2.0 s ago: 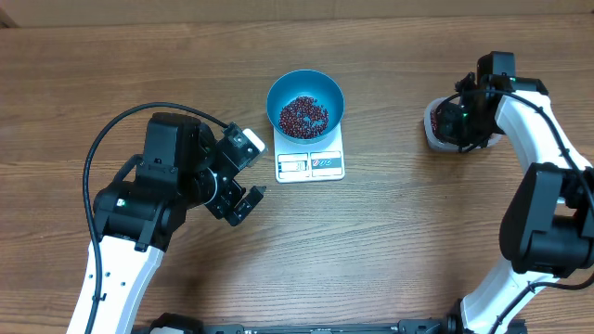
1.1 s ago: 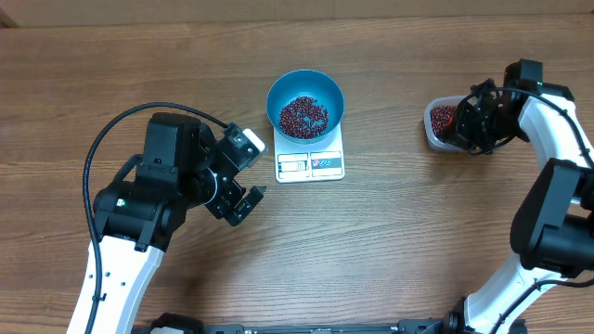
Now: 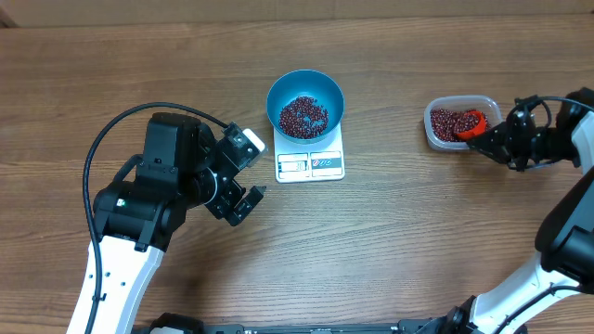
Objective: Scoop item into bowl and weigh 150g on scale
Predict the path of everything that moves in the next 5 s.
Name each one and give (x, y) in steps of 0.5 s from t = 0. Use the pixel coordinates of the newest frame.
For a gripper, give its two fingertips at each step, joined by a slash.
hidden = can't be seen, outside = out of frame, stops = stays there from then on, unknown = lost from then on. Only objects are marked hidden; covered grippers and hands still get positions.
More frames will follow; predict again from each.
orange measuring scoop: (473, 126) (474, 125) (470, 123) (461, 118) (412, 110) (364, 103) (339, 103) (328, 106) (324, 107) (320, 111) (324, 103)
robot's right gripper: (469, 144)/(469, 144) (474, 145)/(474, 145) (473, 145)/(473, 145) (465, 140)/(465, 140) (413, 134)/(413, 135) (372, 130)/(372, 130) (337, 126)/(337, 126) (341, 129)/(341, 129) (331, 131)/(331, 131) (330, 130)/(330, 130) (337, 126)/(337, 126)

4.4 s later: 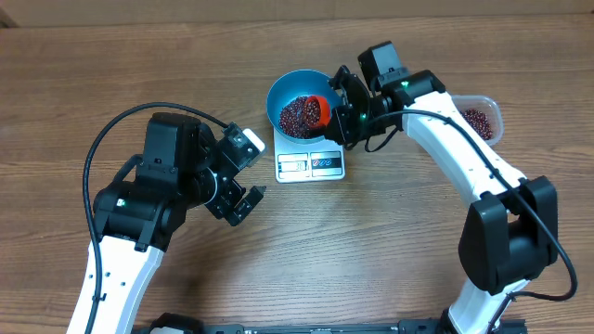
orange measuring scoop: (319, 113) (323, 105) (327, 96) hidden hidden hidden (402, 62) (457, 86) (478, 94) (488, 96) (495, 99)
robot's right gripper: (329, 134)/(329, 134) (335, 124)/(335, 124) (337, 119)/(337, 119) (334, 121)/(334, 121) (330, 114)/(330, 114) (332, 110)/(332, 110) (378, 95)/(378, 95) (459, 124)/(459, 124) (480, 125)/(480, 125) (490, 111)/(490, 111) (475, 138)/(475, 138)

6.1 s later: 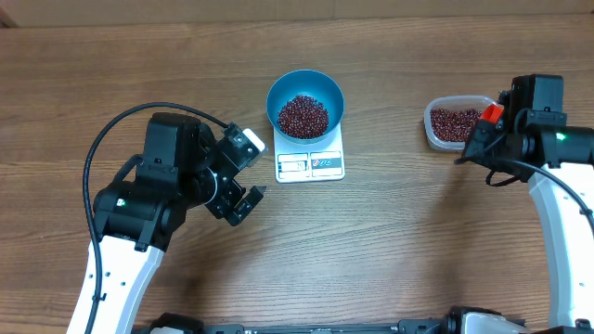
orange measuring scoop: (493, 116) (499, 109) (504, 103) hidden hidden hidden (450, 122) (457, 125) (452, 122) (463, 124) (472, 123)
robot's right gripper: (478, 149)/(478, 149) (480, 155)/(480, 155) (491, 138)/(491, 138) (481, 131)/(481, 131) (476, 142)/(476, 142) (454, 145)/(454, 145) (445, 140)/(445, 140) (458, 145)/(458, 145) (448, 145)/(448, 145) (460, 147)/(460, 148) (470, 146)/(470, 146)

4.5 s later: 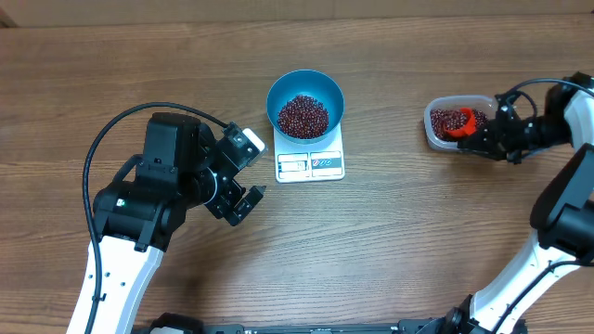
orange measuring scoop: (463, 124) (472, 123) (470, 124) (468, 124) (467, 122) (466, 120) (446, 115) (414, 107) (378, 100) (331, 98) (313, 107)
robot's right gripper: (460, 147)/(460, 148) (470, 146)/(470, 146) (469, 146)/(469, 146) (467, 147)/(467, 147) (467, 147)/(467, 147) (466, 147)/(466, 147) (465, 138)/(465, 138) (433, 129)/(433, 129) (380, 128)/(380, 128) (338, 128)/(338, 128) (326, 132)/(326, 132)

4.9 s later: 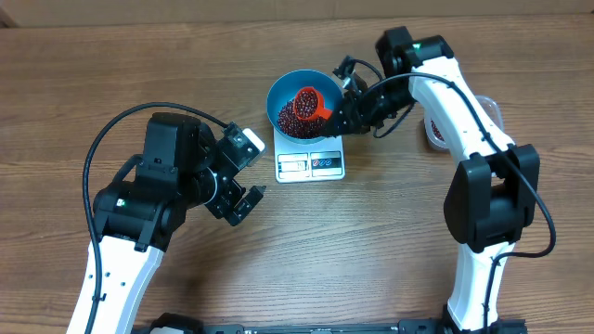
orange measuring scoop: (313, 106) (316, 113) (316, 110) (317, 97) (319, 92) hidden hidden hidden (452, 77) (481, 98) hidden
robot's right gripper: (325, 133)/(325, 133) (330, 139)/(330, 139) (331, 136)/(331, 136) (333, 124)/(333, 124) (338, 122)/(338, 122) (335, 119)/(335, 119) (337, 110)/(337, 110) (343, 102)/(343, 102) (489, 122)/(489, 122) (475, 150)/(475, 150) (472, 153)/(472, 153)

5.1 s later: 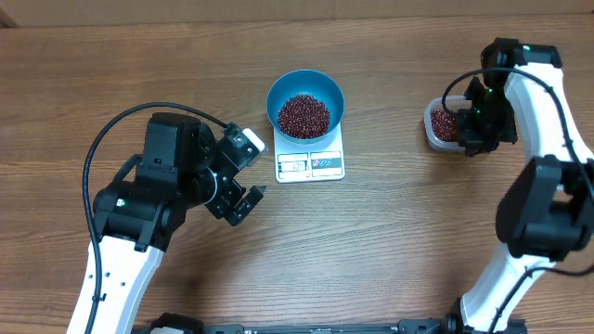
orange measuring scoop: hidden hidden (445, 129) (447, 124) (452, 120) (461, 120) (467, 120) (462, 118) (453, 114) (431, 97) (408, 81)
robot's right gripper: (470, 153)/(470, 153) (468, 146)/(468, 146) (453, 147)/(453, 147) (441, 144)/(441, 144) (456, 138)/(456, 138) (465, 143)/(465, 143) (464, 145)/(464, 145) (461, 140)/(461, 140) (460, 137)/(460, 137) (456, 118)/(456, 118) (416, 110)/(416, 110)

